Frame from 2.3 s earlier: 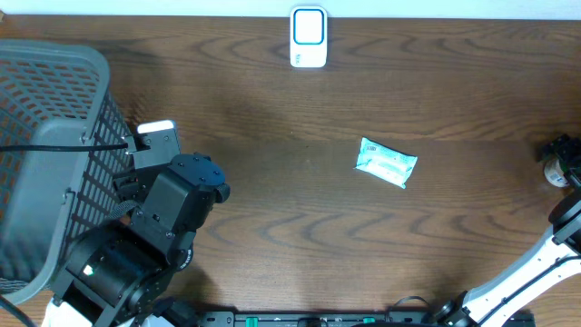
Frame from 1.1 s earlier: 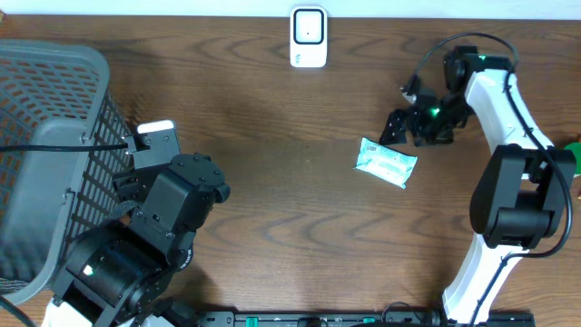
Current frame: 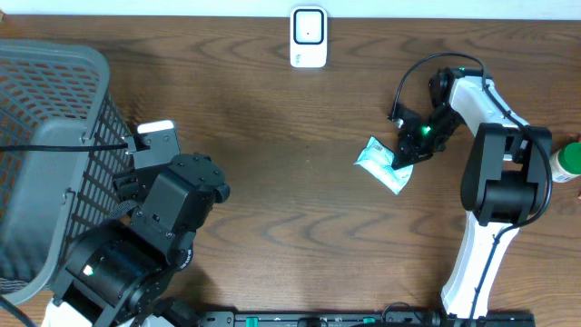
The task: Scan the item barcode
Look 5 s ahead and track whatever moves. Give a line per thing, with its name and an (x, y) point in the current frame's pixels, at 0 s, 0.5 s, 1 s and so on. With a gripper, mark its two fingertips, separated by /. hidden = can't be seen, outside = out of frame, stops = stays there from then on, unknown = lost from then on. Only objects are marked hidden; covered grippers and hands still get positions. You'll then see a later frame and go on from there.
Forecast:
light teal wipes packet: (384, 165) (365, 123) (355, 85) hidden (410, 33) (375, 73) (332, 137) (317, 170) (322, 169) hidden hidden
robot's right gripper: (396, 167)/(396, 167) (399, 123)/(399, 123) (368, 86)/(368, 86) (393, 26)/(393, 26) (414, 37)/(414, 37) (402, 58)/(402, 58) (331, 156)/(331, 156) (315, 166)/(352, 154) (299, 178)/(334, 156) (313, 178)/(340, 154) (312, 180)/(333, 154)

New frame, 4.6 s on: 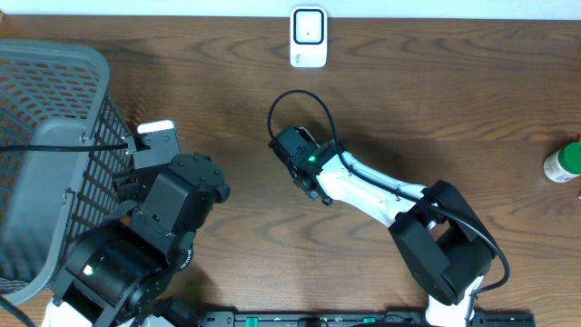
light teal wipes packet: hidden (326, 160) (328, 158) (323, 165) hidden hidden hidden hidden (293, 18) (302, 24) (310, 29)
robot's right gripper: (315, 178)/(341, 155) (312, 178)/(329, 156) (322, 170)/(323, 168) (315, 171)/(315, 171) (324, 162)/(324, 162) (323, 114)/(323, 113) (305, 98)/(305, 98) (295, 21)/(295, 21) (303, 28)/(303, 28) (308, 27)/(308, 27) (318, 29)/(318, 29)

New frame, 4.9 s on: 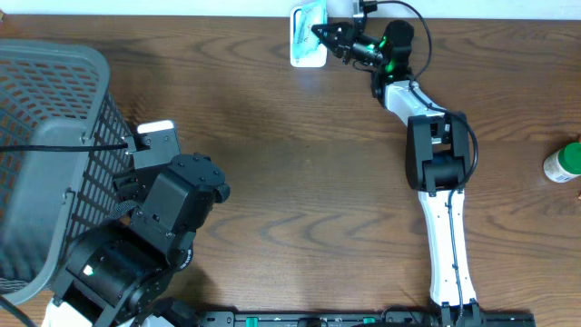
light teal wipes packet: (310, 28) (312, 32) (310, 34) (311, 43) (314, 45) (324, 23) hidden hidden (518, 151) stops
robot's right gripper: (315, 29)/(315, 29) (319, 31)/(319, 31) (318, 35)/(318, 35) (322, 47)/(322, 47) (320, 54)/(320, 54) (369, 1)/(369, 1) outside (523, 111)/(523, 111) (528, 127)/(576, 143) (563, 64)/outside outside

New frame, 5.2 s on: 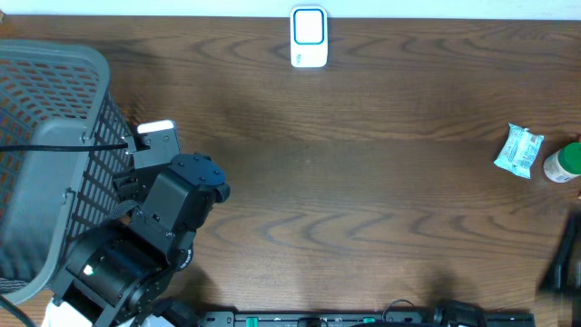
robot's left gripper: (144, 166)/(194, 156) (144, 166)/(194, 156) (143, 166)/(194, 156) (143, 166)/(194, 156) (143, 166)/(194, 156) (143, 166)/(194, 156) (132, 137)/(178, 116) (84, 199)/(114, 167) (102, 191)/(137, 170) (123, 197)/(159, 181) (129, 195)/(165, 181)
robot's right gripper: outside outside (516, 207)/outside (450, 173)/(505, 175) (435, 181)/(481, 189) stops

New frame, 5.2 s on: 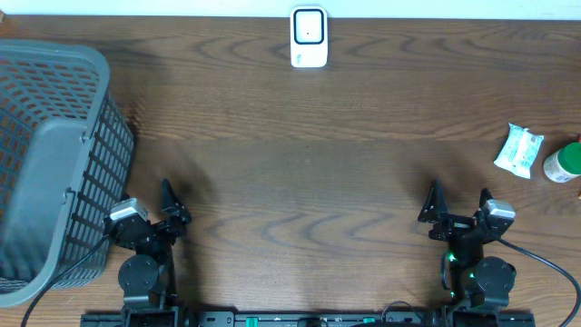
robot's left gripper: (129, 195)/(165, 181) (129, 195)/(165, 181) (129, 195)/(165, 181) (109, 204)/(145, 184) (134, 192)/(173, 183) (144, 191)/(182, 184) (152, 197)/(189, 191) (154, 200)/(191, 194) (143, 190)/(182, 184) stops

